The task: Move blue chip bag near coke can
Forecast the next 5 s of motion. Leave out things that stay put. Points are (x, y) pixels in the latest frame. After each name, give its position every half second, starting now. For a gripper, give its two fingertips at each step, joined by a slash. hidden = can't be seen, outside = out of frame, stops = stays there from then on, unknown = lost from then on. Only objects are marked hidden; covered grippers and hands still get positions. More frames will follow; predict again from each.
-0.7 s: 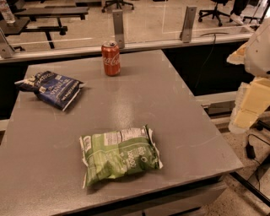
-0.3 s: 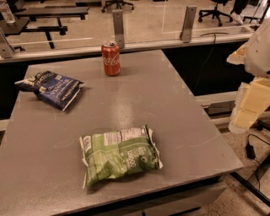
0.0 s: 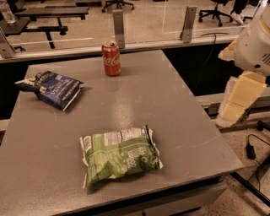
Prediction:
blue chip bag: (52, 89) (52, 89) (52, 89) (52, 89) (52, 89) (52, 89) (52, 89) (52, 89) (53, 88) (55, 85) (64, 82)
robot gripper: (224, 123)/(221, 56) (181, 103)/(189, 42) (148, 92)/(161, 36) (112, 90)/(128, 37) (79, 92)/(97, 42) (59, 94)/(78, 47) (51, 99)/(70, 54) (48, 105)/(68, 64) (55, 105)/(71, 76) (63, 99)/(71, 82) (75, 93)/(81, 80)

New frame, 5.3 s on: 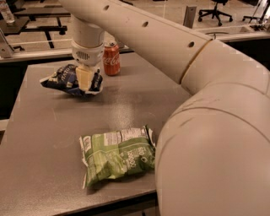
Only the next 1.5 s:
blue chip bag: (73, 80) (91, 80) (105, 78) (110, 74)
robot gripper: (84, 90)/(90, 78) (102, 90)/(107, 77) (115, 87)/(120, 75) (115, 88)/(127, 61)

